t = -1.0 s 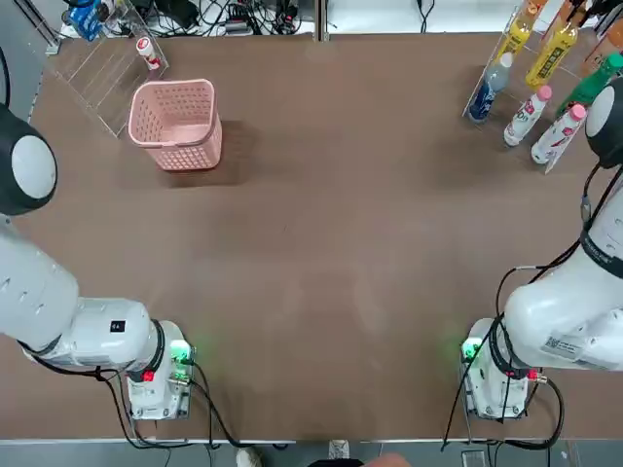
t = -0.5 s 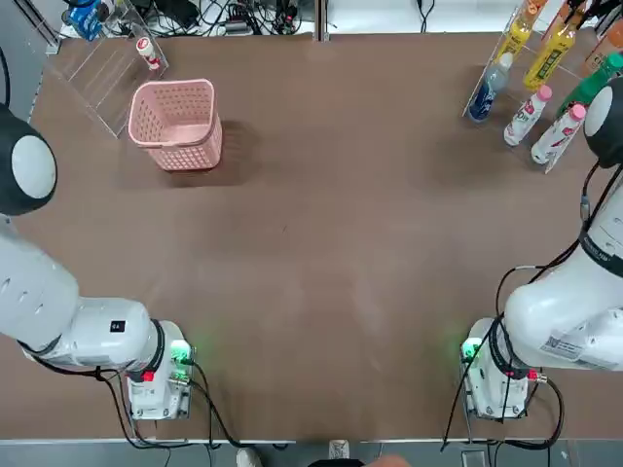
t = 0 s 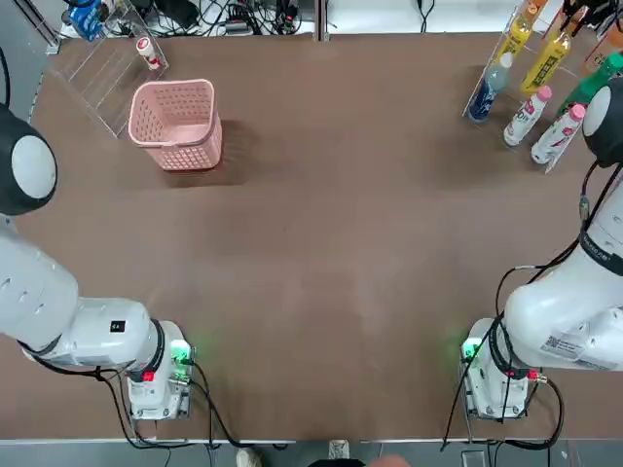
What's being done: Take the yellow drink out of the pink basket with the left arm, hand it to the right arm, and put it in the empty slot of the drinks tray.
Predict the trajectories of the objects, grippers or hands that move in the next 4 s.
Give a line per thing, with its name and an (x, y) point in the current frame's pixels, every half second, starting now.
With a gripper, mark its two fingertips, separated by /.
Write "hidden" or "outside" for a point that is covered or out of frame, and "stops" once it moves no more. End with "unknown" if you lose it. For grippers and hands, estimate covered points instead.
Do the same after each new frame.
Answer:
right gripper: (562, 29)/(572, 36) (558, 30)/(574, 38) (558, 21)/(584, 32) (560, 11)/(592, 24) outside outside outside outside outside

